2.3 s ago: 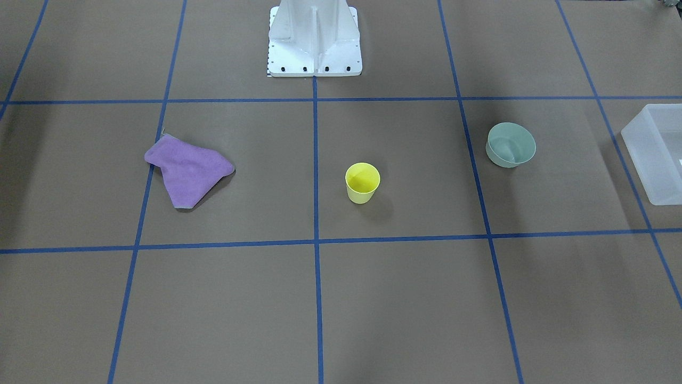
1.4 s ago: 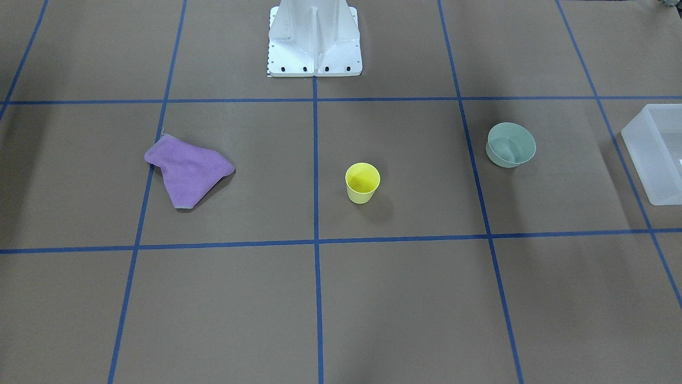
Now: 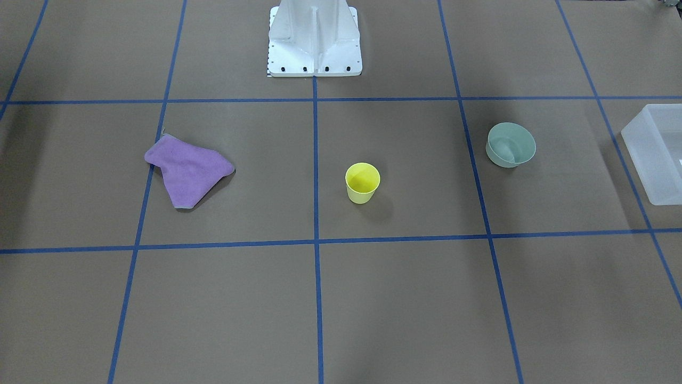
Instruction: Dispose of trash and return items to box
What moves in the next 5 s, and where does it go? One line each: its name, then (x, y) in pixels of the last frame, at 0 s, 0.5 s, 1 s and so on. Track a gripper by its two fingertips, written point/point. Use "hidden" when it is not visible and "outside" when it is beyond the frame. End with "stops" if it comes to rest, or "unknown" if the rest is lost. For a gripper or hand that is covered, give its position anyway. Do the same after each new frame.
purple cloth: (189, 171) (189, 171) (189, 171) (189, 171) (189, 171) (189, 171) (187, 172) (181, 176) (137, 178) (73, 179) (39, 179)
robot's left gripper: outside/(681, 162) (651, 158)/(615, 159) (612, 155)/(578, 158) (591, 157)/(558, 162) (582, 158)/(550, 163) (579, 158)/(546, 163) (588, 162)/(556, 164) (598, 160)/(564, 160) (577, 161)/(546, 160) (548, 155)/(519, 154) (530, 155)/(517, 154)
robot's right gripper: outside outside (38, 145)/outside (122, 147)/(81, 163) (167, 154)/(133, 173) (181, 156)/(150, 175) (183, 159)/(177, 161) (183, 155)/(182, 155) (121, 162)/(120, 162) (44, 157)/(43, 157) outside

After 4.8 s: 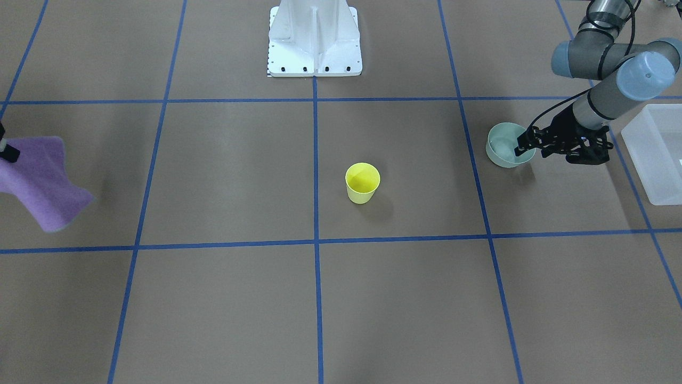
pale green bowl: (510, 145) (523, 146) (535, 148) (547, 149) (615, 159) (676, 169) hidden hidden hidden hidden hidden
robot's left gripper: (540, 155)/(514, 153) (521, 151)/(521, 151) (528, 138)/(527, 138) (563, 149)/(562, 149) (641, 162)/(641, 162) outside outside outside outside outside outside
robot's right gripper: (8, 153)/(7, 153) outside outside outside outside outside outside outside outside outside outside

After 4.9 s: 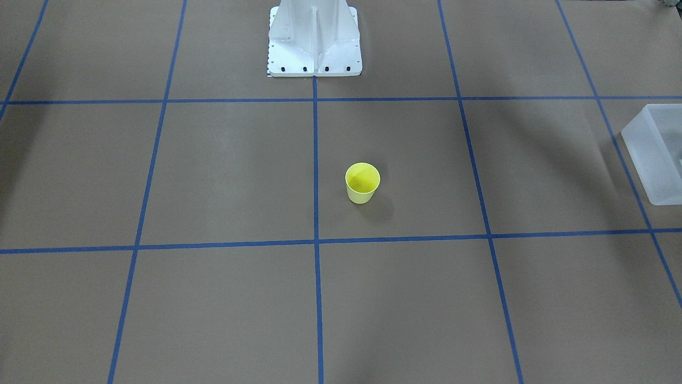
yellow cup: (362, 182) (362, 182) (362, 182) (362, 182) (362, 182) (362, 182) (362, 182) (362, 182) (362, 182) (405, 182) (456, 181)
robot's left gripper: outside outside outside (594, 121)/(560, 131) (499, 138)/(464, 150) (433, 154)/(400, 168) (403, 168)/(372, 180) (393, 170)/(362, 180) (379, 173)/(364, 178) (369, 170)/(368, 170) (417, 162)/(416, 163)

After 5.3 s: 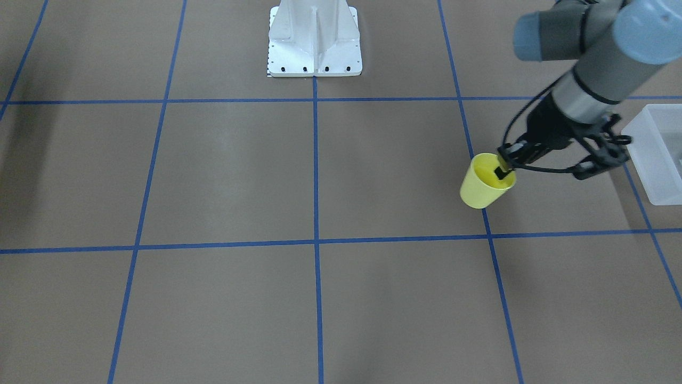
yellow cup: (487, 180) hidden hidden hidden hidden hidden (679, 145) stops
robot's left gripper: (498, 175)/(497, 175) (653, 160)/(652, 160) outside outside outside outside outside outside outside outside outside

